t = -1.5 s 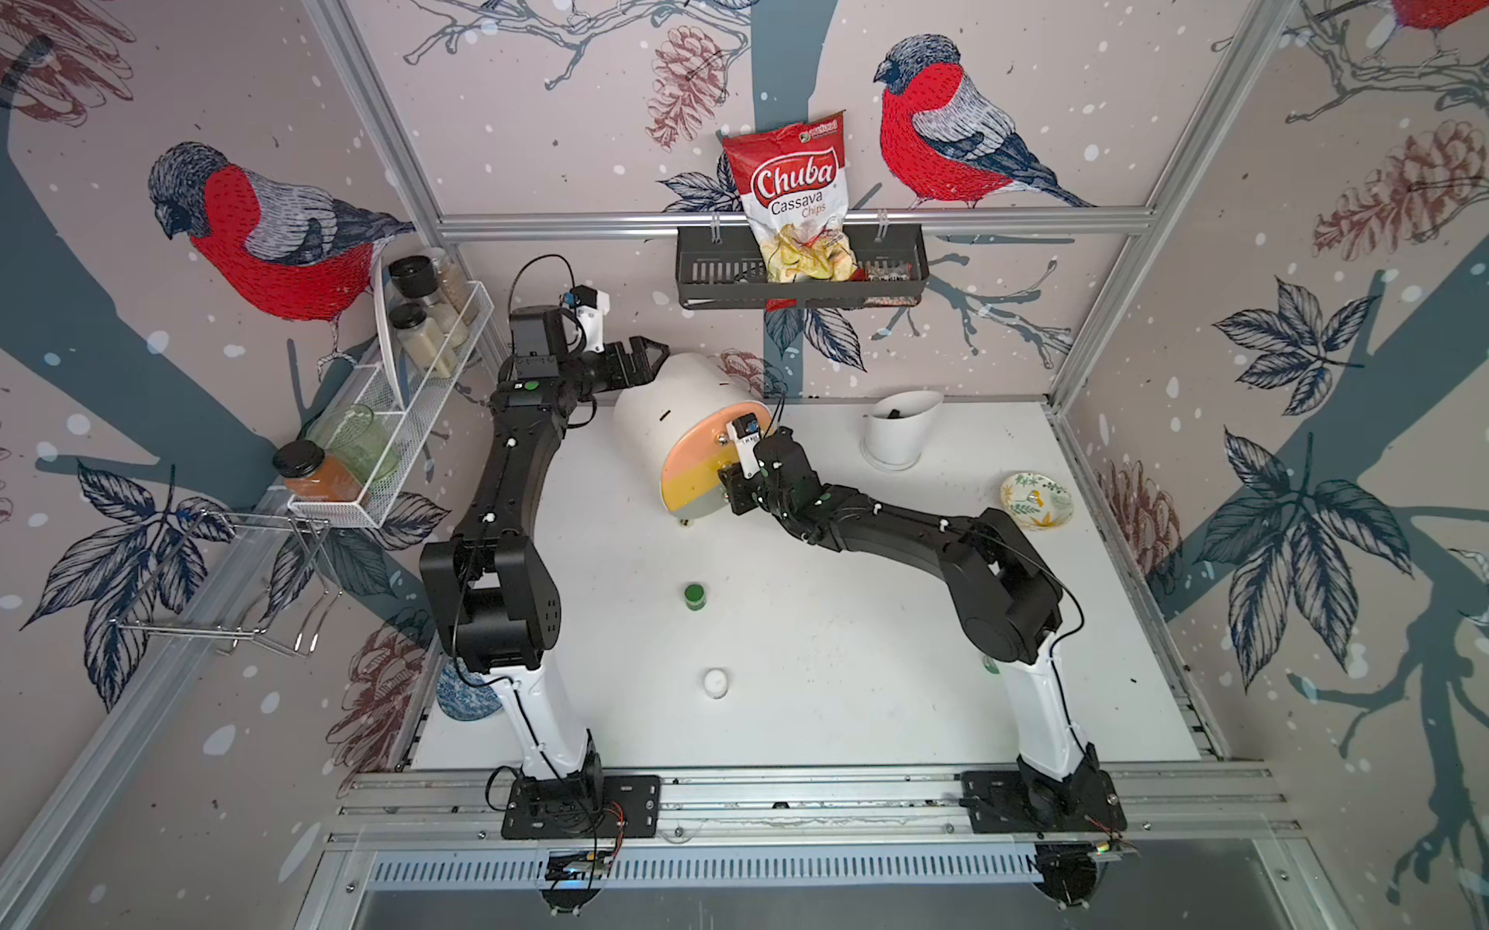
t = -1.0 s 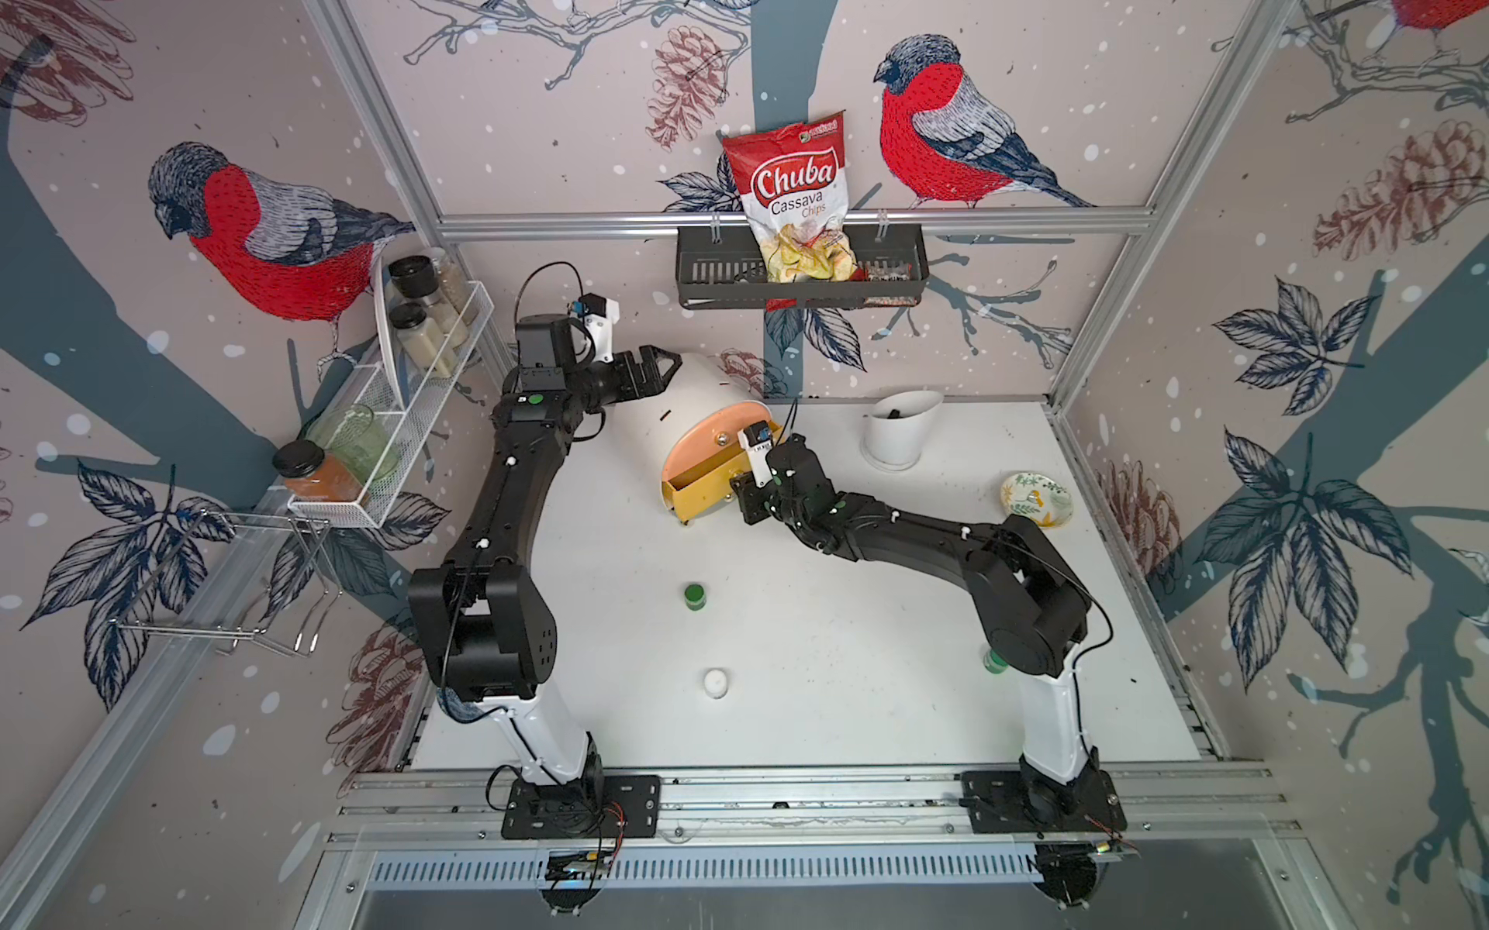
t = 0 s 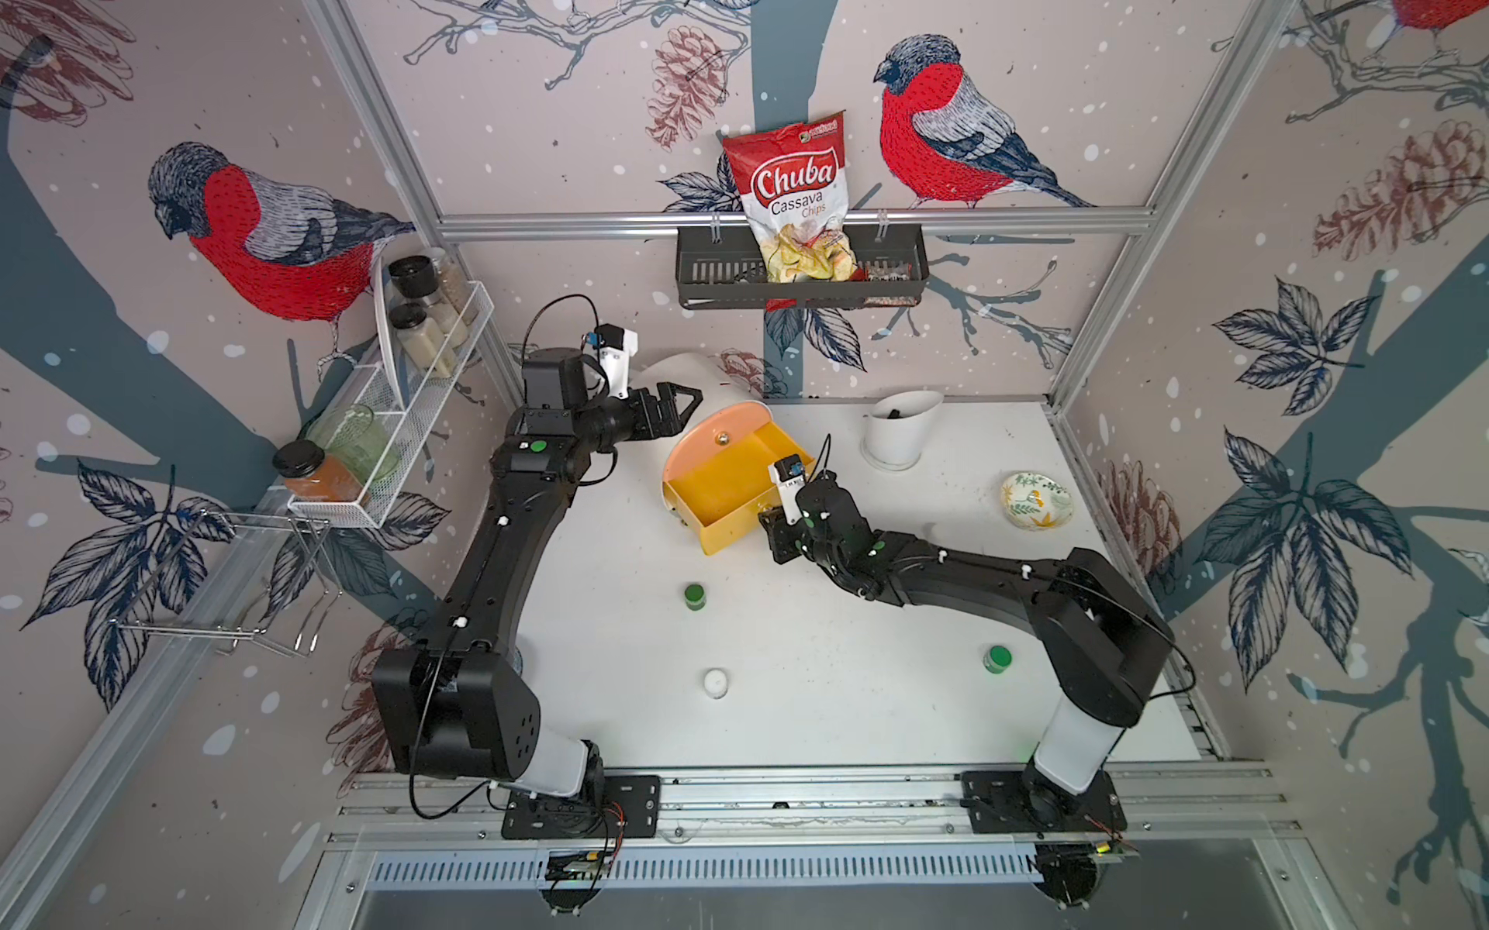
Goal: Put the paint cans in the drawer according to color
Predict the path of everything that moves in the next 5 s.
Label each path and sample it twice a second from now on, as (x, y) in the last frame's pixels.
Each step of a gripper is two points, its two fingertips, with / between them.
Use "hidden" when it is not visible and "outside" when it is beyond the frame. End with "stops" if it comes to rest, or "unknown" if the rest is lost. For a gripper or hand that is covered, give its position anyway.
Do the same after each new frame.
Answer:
robot's left gripper: (657, 399)/(700, 395) (660, 400)/(702, 398) (666, 396)/(708, 395) (672, 396)/(714, 397) (694, 405)/(739, 412) (773, 448)/(824, 472) (864, 511)/(916, 542) (890, 505)/(944, 535) (868, 502)/(922, 531) (837, 485)/(893, 512) (785, 471)/(842, 491)
robot's right gripper: (760, 517)/(772, 512) (768, 520)/(781, 515) (768, 522)/(782, 516) (765, 522)/(785, 516) (773, 513)/(800, 504) (872, 477)/(900, 477) (970, 507)/(1003, 520) (951, 524)/(980, 536) (931, 529)/(958, 538) (930, 533)/(946, 538) (904, 476)/(921, 479)

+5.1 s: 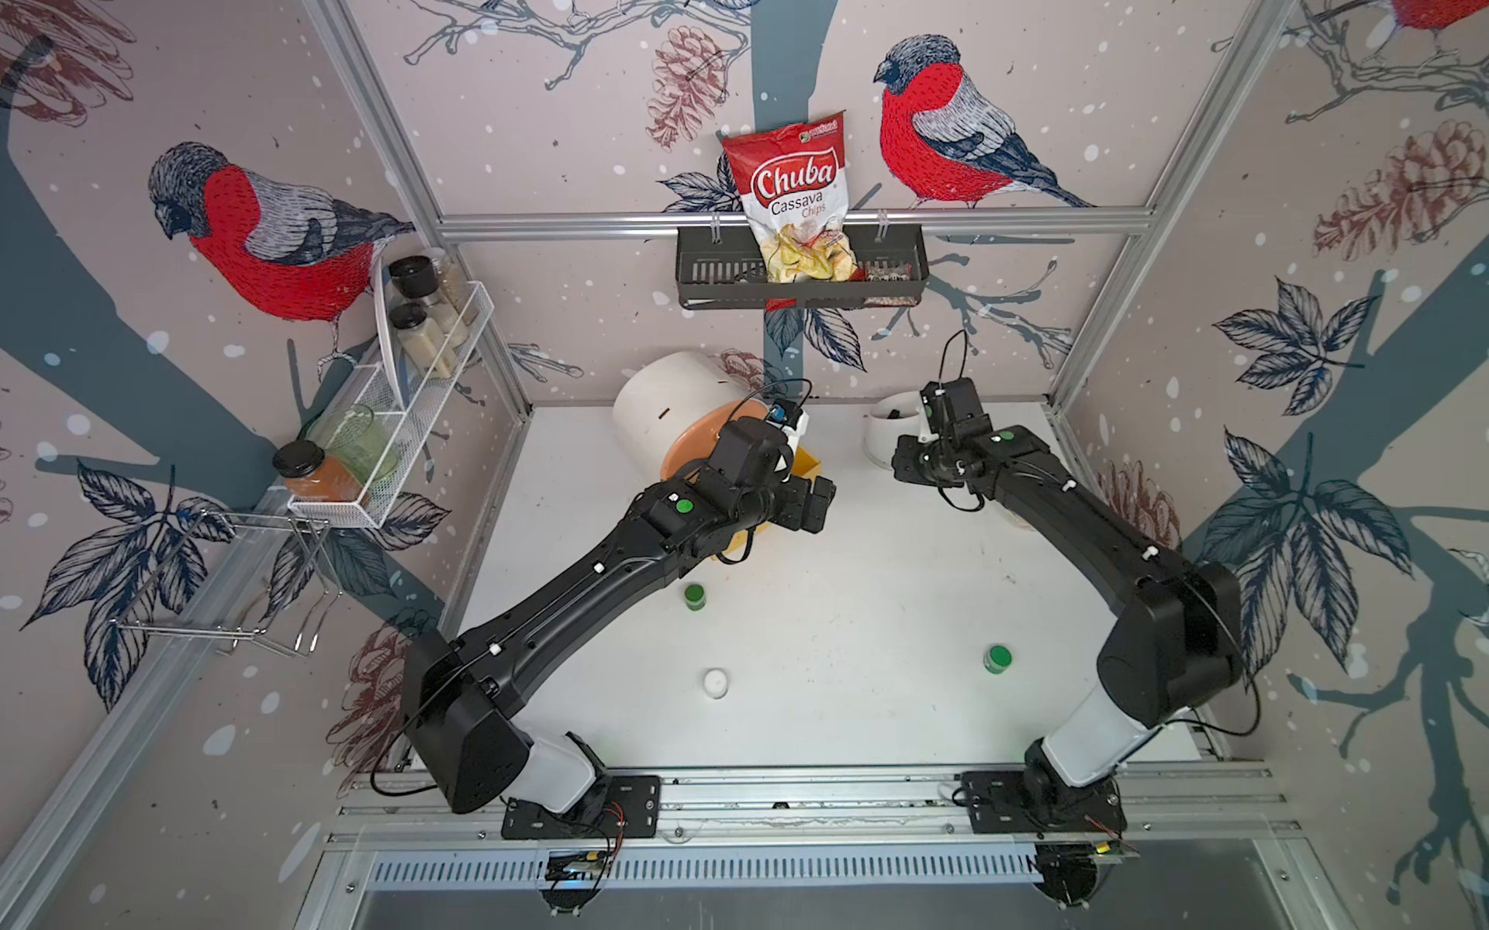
robot's left gripper: (777, 471)/(833, 490) (726, 466)/(785, 479) (701, 472)/(761, 483) (698, 474)/(758, 485) (698, 477)/(757, 489) (701, 482)/(760, 494) (699, 479)/(758, 491) (745, 553)/(804, 575) (715, 659)/(772, 671) (688, 692)/(739, 694) (692, 684)/(731, 684)
robot's right gripper: (895, 462)/(912, 465) (821, 424)/(839, 424) (769, 440)/(786, 438) (749, 459)/(766, 457) (744, 475)/(761, 472) (740, 477)/(760, 473) (737, 468)/(761, 464) (755, 424)/(782, 421) (820, 492)/(855, 489) (848, 489)/(886, 492) (843, 493)/(881, 496)

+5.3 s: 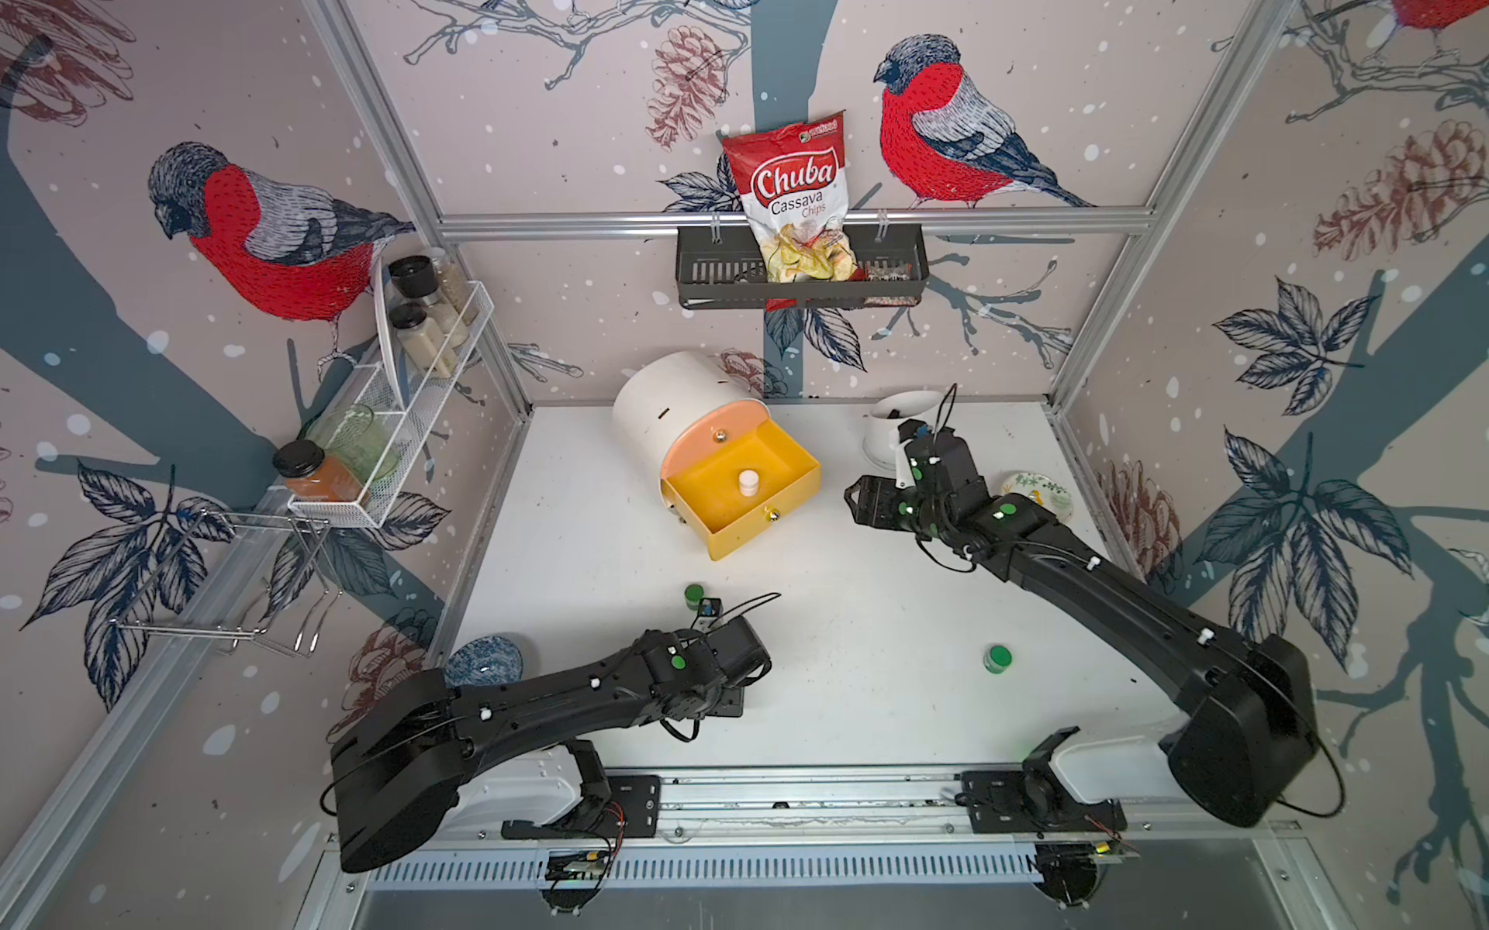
robot's left gripper: (699, 688)/(735, 690) (704, 683)/(732, 686) (715, 664)/(735, 667) (726, 553)/(748, 556) (701, 467)/(722, 469) (708, 463)/(727, 465) (709, 484)/(727, 486) (711, 494)/(728, 496) (709, 490)/(727, 492) (699, 454)/(730, 456) (630, 384)/(675, 379)
robot's right gripper: (845, 495)/(883, 499) (850, 496)/(887, 501) (856, 495)/(892, 501) (861, 493)/(897, 499) (863, 494)/(899, 500) (866, 499)/(901, 505) (875, 499)/(910, 505) (880, 498)/(915, 505) (882, 498)/(917, 505) (880, 499)/(915, 506) (860, 501)/(892, 503)

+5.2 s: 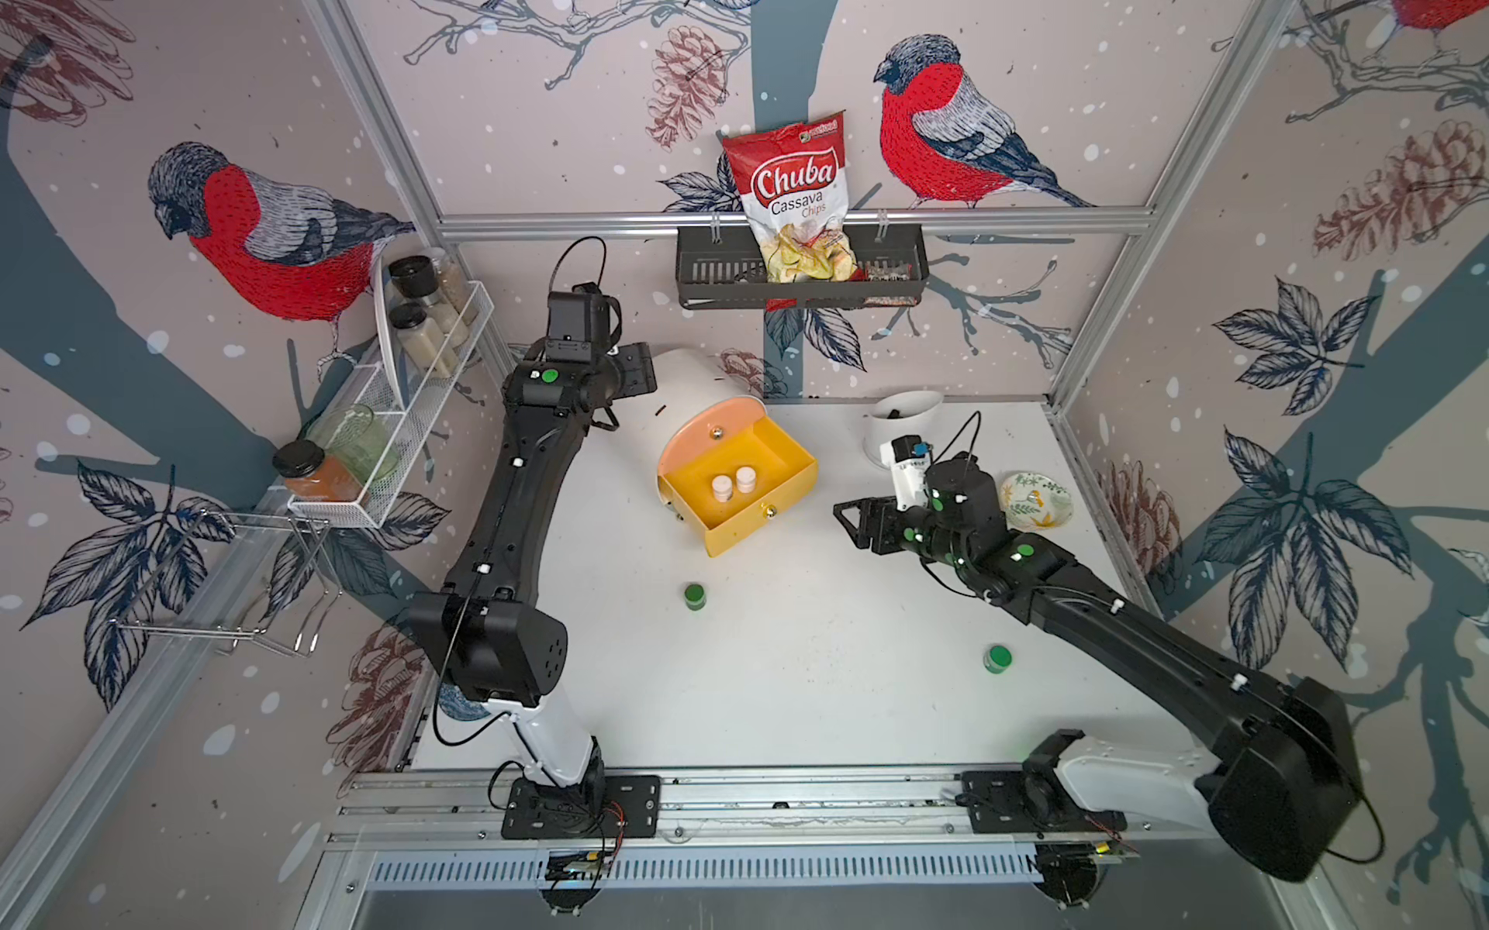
round white drawer cabinet: (689, 428) (689, 428) (689, 428) (689, 428) (689, 428) (698, 425) (706, 427) (715, 429) (726, 434) (734, 439) (737, 441)
robot's left gripper: (601, 372)/(647, 365) (600, 370)/(651, 366) (613, 377)/(659, 374) (620, 375)/(664, 372) (623, 376)/(665, 373) (633, 375)/(675, 373) (641, 376)/(682, 375) (649, 377)/(691, 377) (660, 380)/(701, 382) (664, 386)/(707, 388) (670, 385)/(713, 385)
robot's right gripper: (835, 510)/(866, 506) (783, 528)/(810, 518) (773, 535)/(800, 524) (763, 534)/(788, 524) (756, 523)/(774, 515) (750, 514)/(767, 506) (742, 498)/(759, 490) (741, 492)/(758, 484) (742, 486)/(759, 478) (742, 484)/(760, 476) (759, 510)/(785, 499)

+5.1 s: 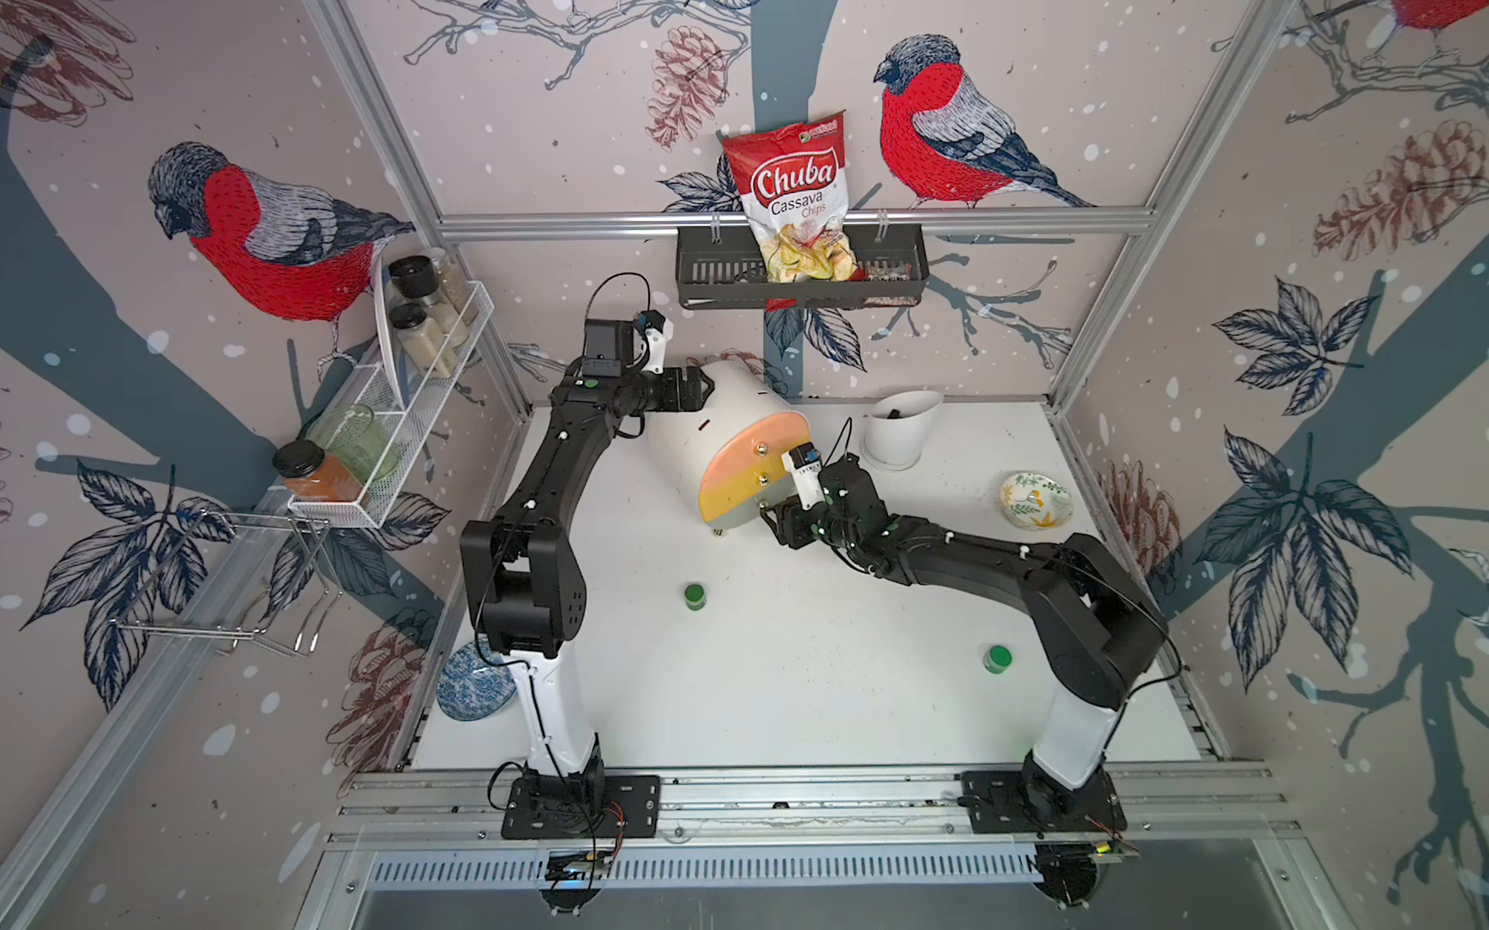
robot's left gripper: (669, 385)/(713, 385) (670, 385)/(714, 384) (670, 386)/(714, 386) (672, 386)/(715, 386) (672, 384)/(715, 384) (671, 383)/(715, 383) (671, 380)/(715, 380) (655, 376)/(703, 376) (678, 384)/(731, 390) (698, 420)/(750, 433) (701, 418)/(752, 432)
robot's right gripper: (761, 512)/(786, 502) (755, 516)/(777, 510) (754, 518)/(771, 513) (755, 516)/(771, 511) (753, 518)/(768, 512) (752, 513)/(766, 507) (756, 508)/(763, 505) (760, 516)/(768, 513) (764, 525)/(772, 522) (767, 544)/(775, 540) (770, 555)/(778, 552)

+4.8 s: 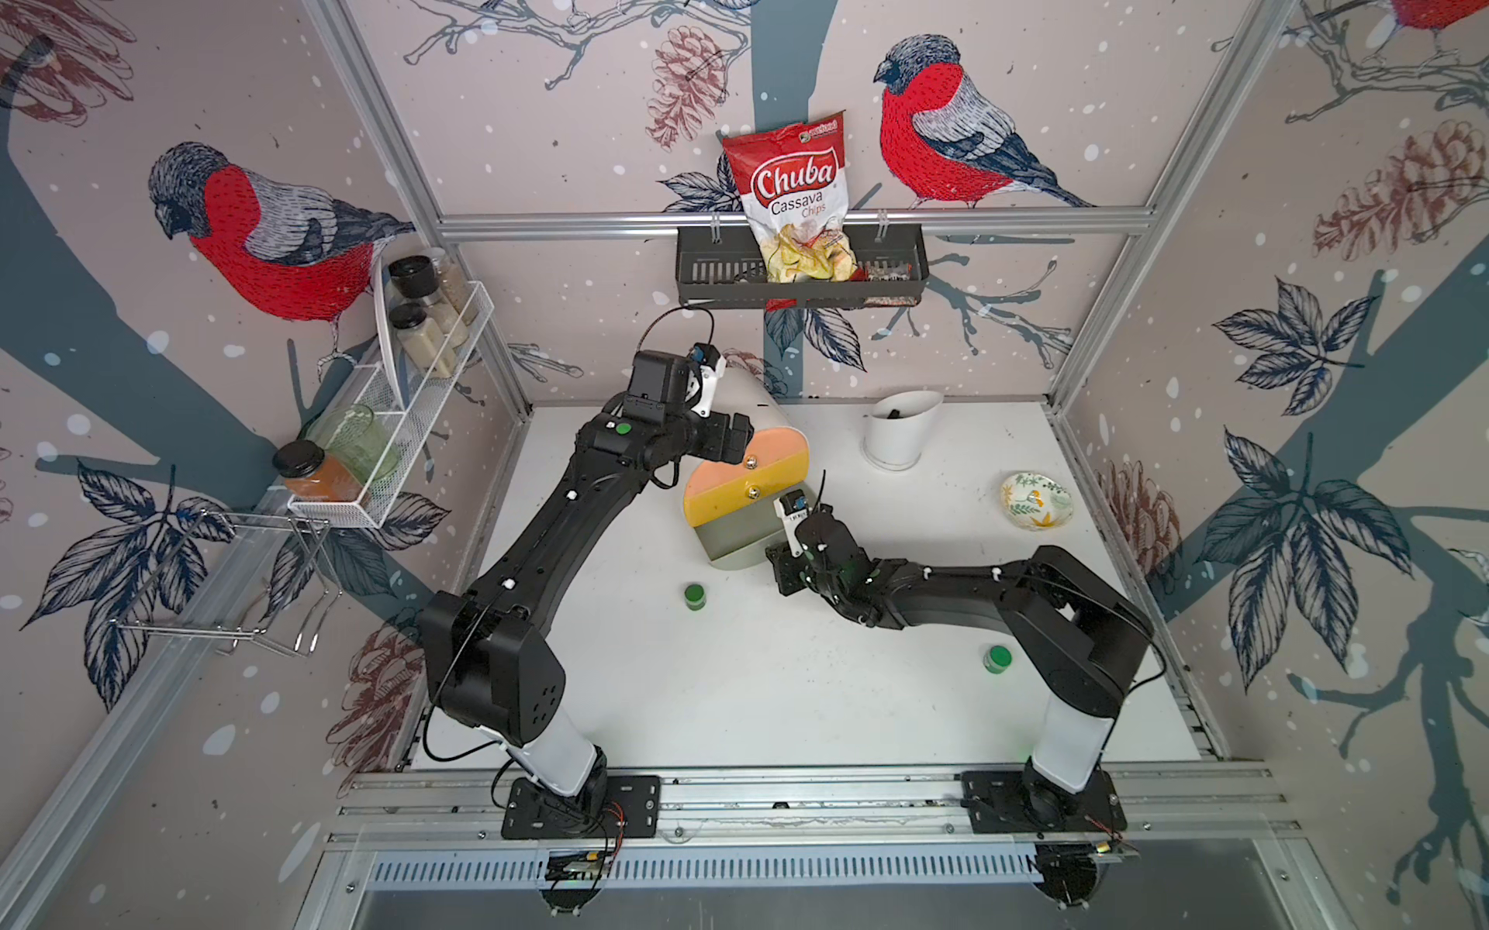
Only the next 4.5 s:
robot's left gripper: (700, 419)/(752, 432) (702, 420)/(753, 433) (702, 419)/(754, 431) (703, 418)/(755, 430) (695, 401)/(749, 413) (745, 461)/(800, 483) (785, 526)/(838, 556) (789, 536)/(842, 566) (797, 540)/(849, 570) (802, 541)/(853, 572)
robot's right gripper: (768, 552)/(777, 549) (771, 561)/(780, 557) (775, 569)/(784, 566) (770, 569)/(795, 562) (795, 541)/(825, 534) (938, 539)/(978, 560) (997, 601)/(1035, 640) (1003, 636)/(1037, 672) (989, 645)/(1018, 673) (987, 642)/(1014, 668)

